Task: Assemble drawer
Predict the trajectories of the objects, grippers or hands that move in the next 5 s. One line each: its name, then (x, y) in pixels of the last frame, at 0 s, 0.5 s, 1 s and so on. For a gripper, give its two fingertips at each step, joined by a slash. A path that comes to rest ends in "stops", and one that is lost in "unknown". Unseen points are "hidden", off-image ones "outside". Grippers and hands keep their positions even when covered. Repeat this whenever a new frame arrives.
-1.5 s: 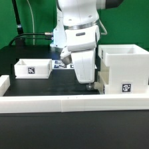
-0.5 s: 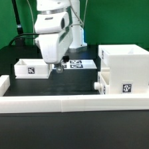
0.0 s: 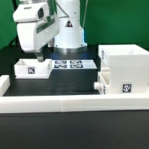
white drawer tray with knob: (33, 69) (33, 69) (33, 69) (33, 69) (33, 69) (33, 69) (33, 69) (33, 69) (33, 69) (35, 69) (36, 66)
gripper: (42, 61)/(49, 53) (34, 60)/(50, 54) (34, 59)/(53, 54) (39, 58)/(60, 56) (41, 65)/(61, 64) (43, 67)/(63, 65) (43, 67)/(62, 66) (40, 70)/(59, 69) (42, 70)/(59, 70) (49, 70)/(52, 70) (50, 70)/(51, 70)

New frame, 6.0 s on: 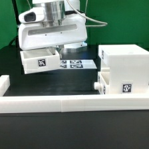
white drawer tray with knob: (40, 60) (43, 61) (48, 62) (59, 63) (67, 65) (75, 66) (78, 67) (80, 67) (82, 68) (83, 69) (84, 69)
gripper: (55, 60)/(56, 60) (56, 60)/(57, 60) (58, 59)/(59, 59) (58, 60)/(59, 60) (61, 61)/(61, 61) (70, 63)/(70, 62) (71, 64)/(71, 64) (78, 65)/(78, 65) (77, 66)/(77, 65) (77, 67)/(77, 66) (77, 67)/(77, 67)

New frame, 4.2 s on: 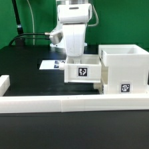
white drawer tray with knob: (82, 69) (83, 69) (85, 69) (87, 70) (88, 70) (89, 69) (91, 69) (94, 70) (98, 70) (101, 70) (101, 71)
gripper: (77, 66)/(77, 66) (77, 67)/(77, 66) (77, 67)/(77, 67) (81, 67)/(81, 67) (80, 68)/(80, 67) (81, 67)/(81, 67) (81, 67)/(81, 67) (82, 68)/(81, 67) (87, 68)/(87, 67) (90, 68)/(90, 67) (92, 68)/(88, 61)

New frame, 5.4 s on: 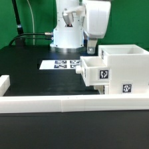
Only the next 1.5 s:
white drawer tray with knob: (101, 71) (101, 71) (104, 71) (108, 71)
gripper: (89, 51)/(85, 46) (71, 53)/(69, 46) (68, 71)/(67, 63) (79, 75)/(79, 65)

